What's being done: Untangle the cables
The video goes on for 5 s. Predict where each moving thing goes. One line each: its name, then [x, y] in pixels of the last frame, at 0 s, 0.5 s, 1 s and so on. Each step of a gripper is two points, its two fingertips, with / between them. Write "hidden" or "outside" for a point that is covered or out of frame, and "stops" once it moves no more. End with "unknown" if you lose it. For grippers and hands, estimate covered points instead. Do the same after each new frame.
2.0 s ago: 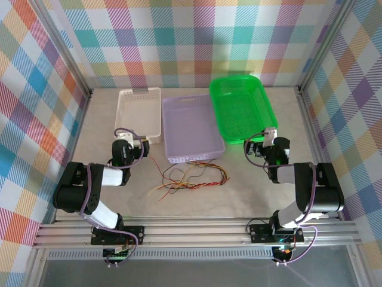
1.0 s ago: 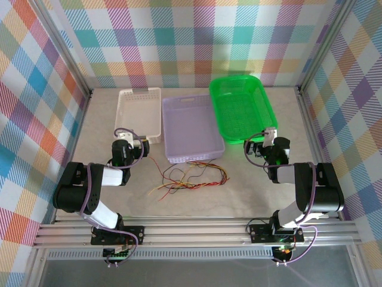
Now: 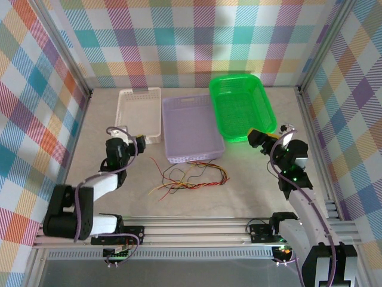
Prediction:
tangled bundle of red, yellow and black cables: [192, 177] [192, 177] [192, 177] [192, 177] [192, 177] [192, 177] [190, 179] [190, 181] [192, 181] [200, 179] [212, 176]
yellow cable: [198, 178] [198, 178] [198, 178] [198, 178] [198, 178] [198, 178] [195, 180] [195, 182] [198, 182] [207, 181] [218, 176]
red cable: [201, 178] [201, 178] [201, 178] [201, 178] [201, 178] [201, 178] [198, 180] [198, 182] [199, 181] [208, 179] [219, 175]
robot's left gripper: [118, 139]/[138, 136] [106, 135]/[124, 124] [111, 155]/[128, 141] [121, 163]/[140, 153] [126, 163]/[145, 154] [128, 164]/[148, 155] [130, 164]/[150, 157] [134, 165]/[154, 159] [142, 163]/[161, 158] [159, 166]/[177, 159] [176, 164]/[193, 156]
robot's right gripper: [252, 129]/[266, 133] [240, 134]/[255, 139] [220, 160]/[239, 161] [216, 176]/[235, 176] [218, 178]/[235, 178] [220, 178]/[235, 178] [220, 176]/[225, 176] [221, 176]/[222, 176] [223, 168]/[224, 168] [231, 163]/[232, 163] [242, 157]/[242, 157]

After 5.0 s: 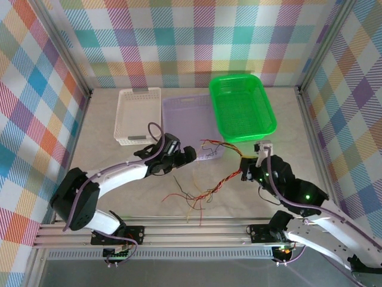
tangled bundle of red, yellow and black cables: [212, 176] [219, 172] [216, 171] [211, 166] [205, 161] [202, 162] [199, 163] [198, 165] [198, 168] stops
yellow cable: [218, 176] [225, 172] [222, 170] [216, 164] [207, 159] [204, 161] [201, 163] [200, 165] [200, 167] [199, 169] [197, 172]
red cable: [219, 175] [226, 171] [223, 170] [216, 164] [208, 159] [205, 160] [202, 162] [201, 163] stops
purple plastic basket: [192, 126] [190, 122] [190, 116] stops
robot's left gripper: [176, 164]/[193, 156] [183, 156]/[200, 146] [186, 143]/[203, 133] [176, 139]/[189, 135] [192, 166]/[205, 173] [195, 171]/[208, 180] [192, 174]/[203, 182] [195, 175]/[203, 180] [199, 178]/[199, 178] [199, 177]/[199, 177] [201, 174]/[201, 174]
robot's right gripper: [242, 158]/[242, 158] [247, 157]/[247, 157] [243, 156]/[243, 156] [232, 142]/[232, 142] [215, 138]/[215, 138] [210, 140]/[210, 140] [210, 139]/[210, 139] [208, 139]/[208, 139] [210, 143]/[211, 143] [215, 150]/[223, 149] [203, 170]/[208, 168]

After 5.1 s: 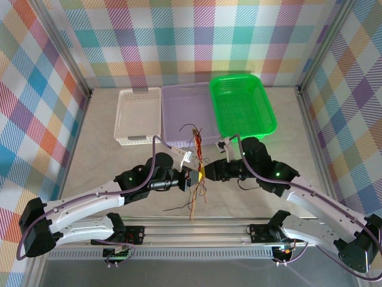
tangled bundle of red, yellow and black cables: [197, 171] [196, 173] [196, 171] [195, 174] [189, 185] [189, 179] [200, 168] [200, 165] [199, 164] [197, 167] [189, 168]
yellow cable: [196, 172] [195, 174] [195, 173] [196, 176] [188, 186] [189, 180] [200, 170] [200, 167] [200, 166] [206, 166] [222, 160]
red cable: [199, 164] [198, 166] [198, 164] [199, 168] [192, 180] [193, 174] [203, 164] [203, 161] [202, 159] [201, 162] [192, 164]
robot's left gripper: [201, 174]/[201, 174] [199, 176]/[199, 176] [199, 174]/[199, 174] [199, 175]/[199, 175] [185, 189]/[185, 189] [189, 181]/[189, 181] [202, 171]/[202, 171] [202, 170]/[202, 170] [202, 168]/[202, 168] [200, 168]/[200, 168] [185, 171]/[185, 171]
robot's right gripper: [201, 170]/[206, 168] [200, 173]/[204, 171] [201, 175]/[204, 173] [213, 166]/[214, 166] [240, 132]/[240, 132] [211, 160]/[216, 158] [203, 170]/[207, 166] [203, 168]/[205, 165] [203, 168]/[205, 166] [217, 162]/[218, 162] [241, 153]/[241, 153]

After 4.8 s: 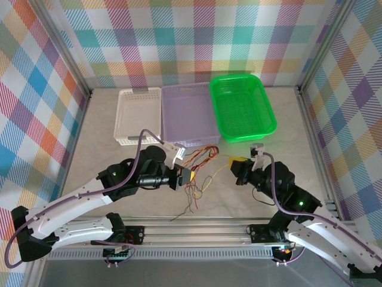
tangled bundle of red, yellow and black cables: [195, 172] [181, 163] [169, 156] [157, 149] [136, 150] [141, 151] [157, 151] [165, 153] [174, 157] [183, 160] [193, 160]
yellow cable: [214, 166] [235, 149] [249, 141] [259, 133] [288, 124] [280, 112] [256, 110] [248, 114] [249, 113] [249, 112] [248, 109]
red cable: [198, 167] [184, 158] [172, 153] [160, 146] [136, 145] [142, 146] [159, 146] [168, 148] [176, 151] [184, 155] [195, 155]
robot's left gripper: [192, 173]/[192, 173] [172, 161]/[172, 161] [145, 157]/[145, 157] [132, 152]/[132, 152] [119, 150]/[119, 150] [128, 149]/[128, 149] [142, 149]/[142, 149] [156, 149]/[156, 149] [168, 154]/[168, 154] [174, 157]/[175, 157] [185, 156]/[185, 156]
robot's right gripper: [231, 159]/[231, 158] [256, 144]/[256, 144] [284, 135]/[285, 135] [297, 127]/[297, 127] [319, 122]/[319, 122] [288, 108]/[289, 108] [271, 92]/[271, 92] [256, 100]/[256, 100] [251, 100]/[251, 100] [246, 100]/[255, 101] [247, 85]/[261, 90]

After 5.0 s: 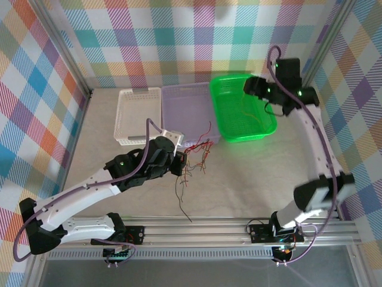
tangled bundle of red, yellow and black cables: [193, 160] [205, 158] [205, 159] [204, 164] [202, 167] [200, 169] [199, 171] [197, 169] [197, 167] [195, 167] [189, 163]
red cable: [195, 155] [207, 153] [207, 155] [205, 161] [204, 163] [202, 166] [201, 167] [200, 165] [202, 165] [210, 163] [220, 149]
robot's left gripper: [185, 156]/[186, 156] [197, 155]/[197, 155] [200, 157]/[200, 157] [199, 159]/[199, 159] [199, 161]/[199, 162] [197, 163]/[197, 163] [194, 162]/[194, 162] [194, 160]/[194, 160] [194, 160]/[194, 160] [188, 163]/[188, 163] [176, 159]/[176, 159]
robot's right gripper: [247, 86]/[261, 90] [210, 158]/[217, 154] [204, 162]/[210, 158] [202, 149]/[209, 147] [200, 149]/[205, 148] [206, 150]/[206, 150] [211, 155]/[218, 152] [198, 175]/[203, 170] [198, 174]/[198, 173] [218, 171]/[218, 170] [248, 158]/[248, 158]

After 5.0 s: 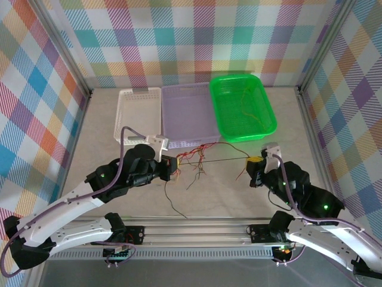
tangled bundle of red, yellow and black cables: [189, 163] [171, 158] [164, 158] [134, 155] [123, 154] [137, 155] [140, 157] [141, 157] stops
red cable: [220, 149] [228, 146] [248, 146] [290, 144] [294, 133] [229, 102] [195, 85] [192, 105] [190, 118] [191, 121] [195, 116]
robot's left gripper: [177, 159]/[177, 159] [149, 155]/[149, 155] [128, 154]/[128, 154] [112, 151]/[112, 151] [110, 152]/[110, 152] [123, 154]/[123, 154] [127, 156]/[127, 156] [128, 156]/[128, 156] [128, 156]/[128, 156] stops
robot's right gripper: [247, 158]/[248, 158] [279, 149]/[279, 149] [301, 148]/[301, 148] [321, 145]/[321, 146] [319, 143]/[319, 143] [256, 102]/[256, 102] [210, 70]/[210, 70] [197, 86]/[197, 86] [192, 116]/[192, 116] [190, 116]/[196, 115] [190, 103]/[200, 100]

